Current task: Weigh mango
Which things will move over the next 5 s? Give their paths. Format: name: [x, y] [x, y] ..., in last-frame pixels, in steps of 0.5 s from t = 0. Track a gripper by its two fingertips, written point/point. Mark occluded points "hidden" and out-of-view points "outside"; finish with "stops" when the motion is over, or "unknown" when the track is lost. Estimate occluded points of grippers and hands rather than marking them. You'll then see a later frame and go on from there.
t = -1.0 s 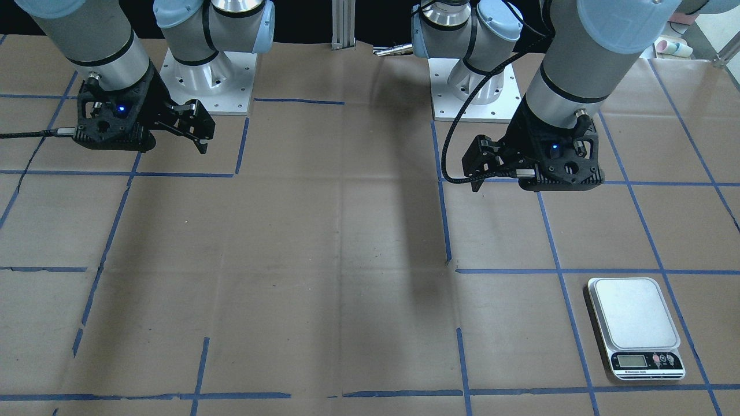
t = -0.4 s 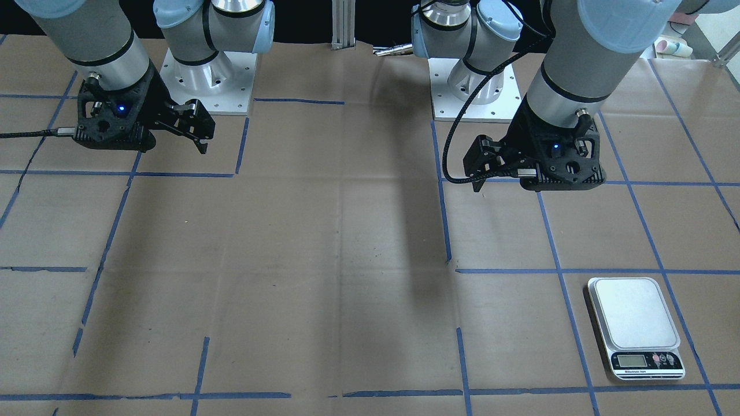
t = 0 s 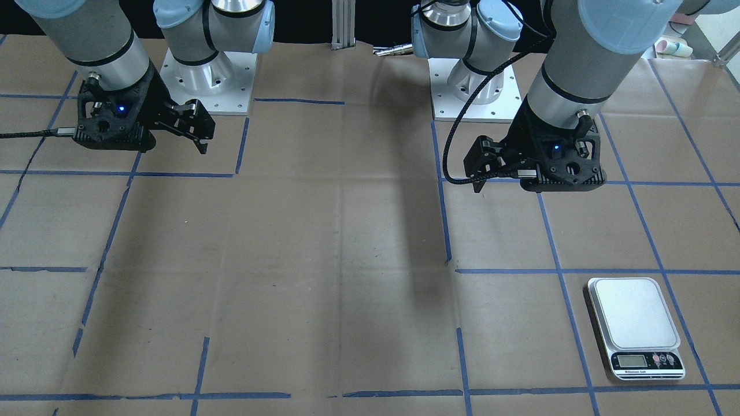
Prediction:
red-yellow mango: hidden hidden hidden hidden hidden hidden hidden hidden hidden [710, 315] [685, 314]
robot's left gripper: [533, 190]/[477, 190] [541, 192]/[485, 192] [594, 207]/[539, 207] [679, 226]/[627, 226] outside/[739, 273] outside outside outside outside [724, 322]/[696, 315] [675, 320]/[646, 313]

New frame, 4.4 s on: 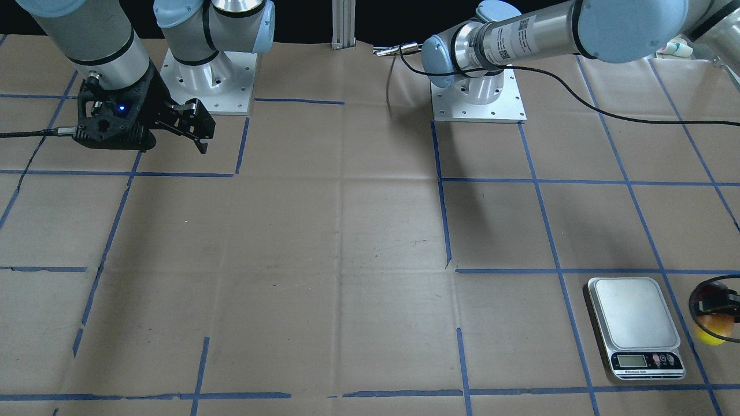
red-yellow mango: [713, 315] [688, 314] [663, 313] [644, 312] stops
robot's left gripper: [735, 324]/[708, 317] [679, 320]/[650, 313] [659, 318]/[630, 312] [652, 320]/[625, 314] [691, 317]/[645, 310] [700, 271]/[646, 271] [578, 210]/[522, 212] [539, 195]/[484, 195] [529, 189]/[475, 187] [533, 184]/[479, 183] [532, 183]/[477, 182]

